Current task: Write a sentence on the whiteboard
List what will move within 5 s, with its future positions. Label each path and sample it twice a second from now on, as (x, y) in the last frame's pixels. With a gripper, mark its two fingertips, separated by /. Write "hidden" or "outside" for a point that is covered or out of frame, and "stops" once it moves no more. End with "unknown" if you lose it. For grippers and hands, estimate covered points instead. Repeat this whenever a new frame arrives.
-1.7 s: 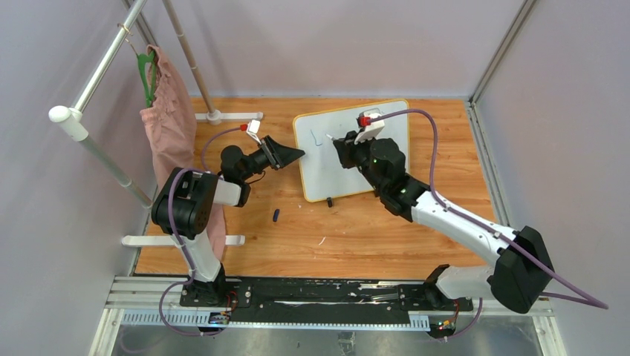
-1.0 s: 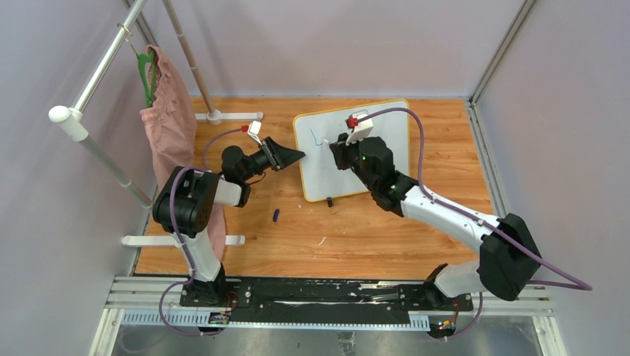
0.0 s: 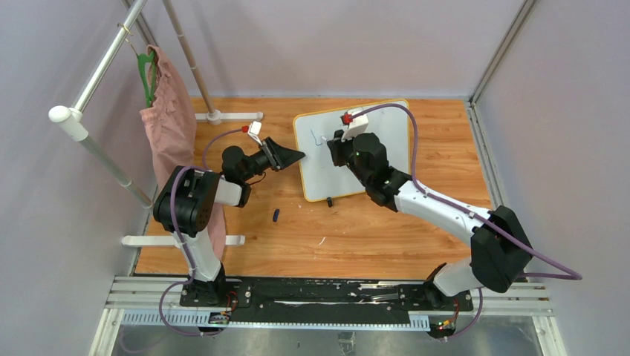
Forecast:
white marker pen: (332, 144) (334, 144) (336, 144) (337, 144) (334, 143) (331, 143) (343, 137) (341, 141) (339, 141) (341, 147) (342, 146)
robot's right gripper: (330, 141)/(332, 140) (332, 146)/(334, 145) (336, 145)/(338, 144) (335, 141)/(337, 141) (332, 140)/(334, 140) (328, 141)/(330, 140) (342, 134)/(344, 133) (338, 138)/(341, 137) (337, 139)/(339, 139) (340, 145)/(342, 144) (341, 144)/(343, 143)

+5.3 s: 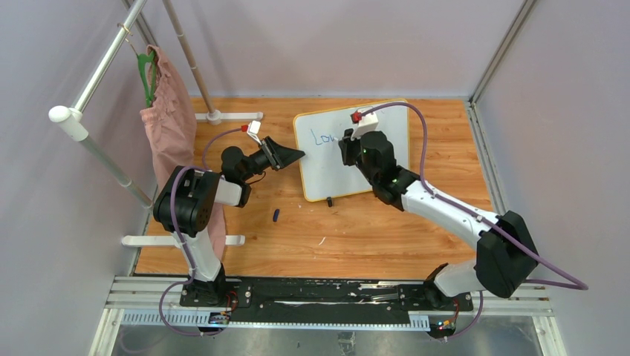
white marker pen: (343, 144) (343, 141) (346, 142) (349, 143) (350, 141) (348, 138) (348, 141) (349, 146) (354, 146) (360, 144) (362, 141)
robot's right gripper: (341, 141)/(344, 141) (341, 137)/(343, 137) (347, 139)/(349, 138) (347, 140)/(350, 139) (349, 138)/(352, 137) (347, 134)/(349, 134) (345, 138)/(347, 138) (347, 143)/(349, 142) (356, 142)/(358, 141) (362, 139)/(364, 139) (361, 139)/(363, 138)

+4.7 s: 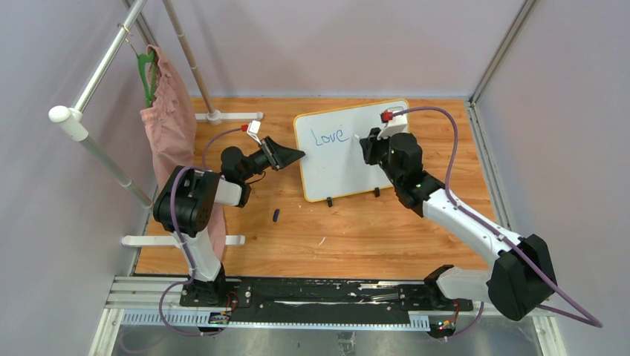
robot's right gripper: (362, 139)/(365, 139) (360, 136)/(362, 136) (363, 133)/(366, 133) (366, 130)/(369, 130) (366, 133)/(368, 133) (366, 143)/(368, 143) (366, 141)/(368, 141) (367, 135)/(369, 135) (369, 135)/(371, 135) (372, 142)/(374, 142) (375, 141)/(377, 141)

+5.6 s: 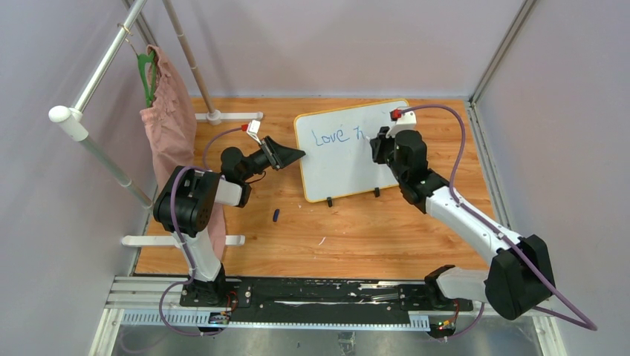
white marker pen: (374, 143) (375, 140) (377, 137) (379, 139) (380, 141) (382, 144) (386, 145) (388, 142) (387, 137) stops
robot's right gripper: (373, 140)/(375, 140) (377, 138)/(380, 138) (376, 132)/(378, 132) (373, 135)/(375, 135) (375, 141)/(377, 141) (380, 142)/(383, 142) (387, 141)/(389, 142) (386, 138)/(388, 138) (386, 132)/(388, 132) (382, 132)/(384, 132) (381, 136)/(383, 136)

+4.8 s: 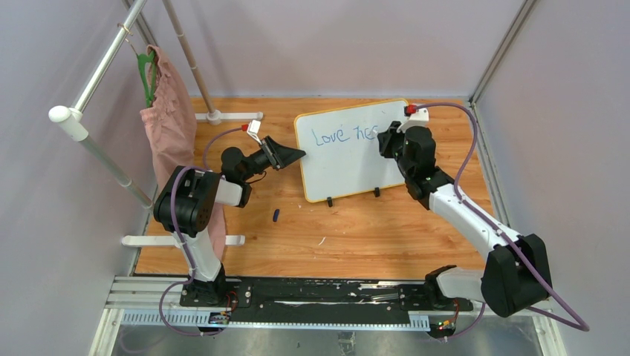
white marker pen: (382, 138) (384, 143) (386, 142) (390, 139) (389, 133) (387, 131) (387, 132) (387, 137) (388, 139) (390, 131) (391, 123)
robot's right gripper: (381, 134)/(383, 134) (383, 140)/(385, 140) (385, 140)/(387, 141) (389, 136)/(392, 136) (388, 130)/(390, 131) (386, 128)/(389, 128) (386, 129)/(388, 129) (386, 135)/(388, 135) (389, 140)/(391, 141) (394, 128)/(396, 128) (392, 118)/(394, 119)

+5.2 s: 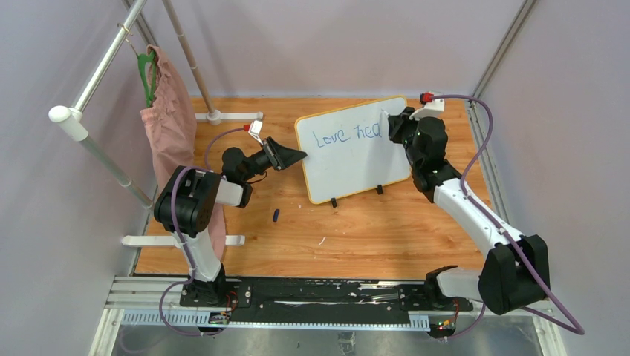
white marker pen: (392, 120) (392, 120) (390, 123) (389, 126) (389, 129) (389, 133) (394, 135) (399, 137) (400, 131) (399, 127) (396, 126)
robot's right gripper: (392, 117)/(394, 117) (393, 117)/(395, 117) (388, 121)/(391, 121) (387, 121)/(390, 121) (388, 121)/(390, 121) (389, 130)/(391, 131) (392, 137)/(394, 137) (399, 134)/(402, 135) (401, 126)/(403, 127) (399, 122)/(401, 123) (395, 123)/(397, 124)

